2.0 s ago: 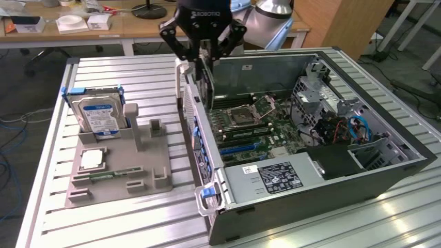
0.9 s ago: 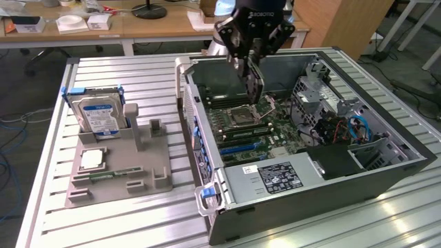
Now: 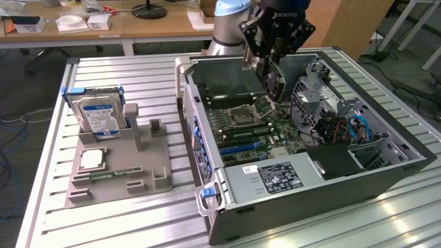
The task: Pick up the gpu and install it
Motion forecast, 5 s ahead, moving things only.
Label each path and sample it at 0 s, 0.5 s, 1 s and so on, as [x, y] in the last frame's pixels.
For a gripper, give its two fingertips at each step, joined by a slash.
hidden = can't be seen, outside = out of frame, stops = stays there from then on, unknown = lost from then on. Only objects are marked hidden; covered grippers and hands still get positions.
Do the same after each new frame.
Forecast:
graphics card: [269, 74] [278, 73] [282, 71] stops
gripper: [268, 74]/[260, 75] [278, 73]/[270, 74] [287, 73]/[280, 74] stops

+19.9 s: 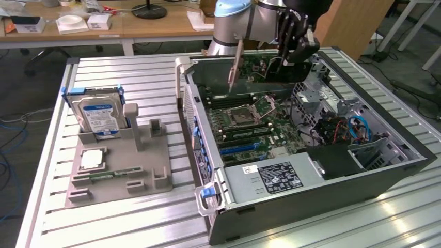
graphics card: [269, 68] [269, 69] [269, 69] [269, 72] [269, 74] [268, 76] [268, 76] [267, 77] [267, 77] [266, 79] [264, 81]
gripper: [278, 70]/[280, 75] [278, 70]/[280, 75] [278, 70]/[281, 76] [278, 72]/[281, 77] [277, 75]/[280, 81] [276, 77]/[279, 82] [276, 77]/[279, 82] [276, 77]/[279, 82] [275, 77]/[278, 82] [274, 77]/[277, 83] [272, 79]/[275, 85]

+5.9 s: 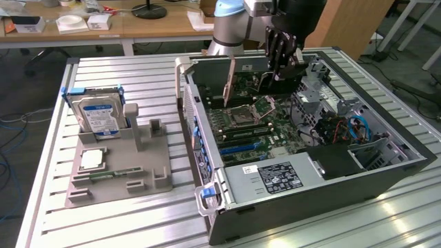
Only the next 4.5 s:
graphics card: [262, 84] [261, 86] [261, 88] [261, 90] [260, 92] [260, 94] [259, 96] [258, 99] [256, 102] [254, 105]
gripper: [270, 83]/[273, 88] [269, 84]/[272, 90] [269, 86]/[272, 91] [268, 89]/[271, 94] [269, 90]/[272, 95] [268, 91]/[271, 97] [267, 94]/[270, 99] [266, 96]/[270, 102] [264, 99]/[267, 105] [263, 102]/[266, 107]

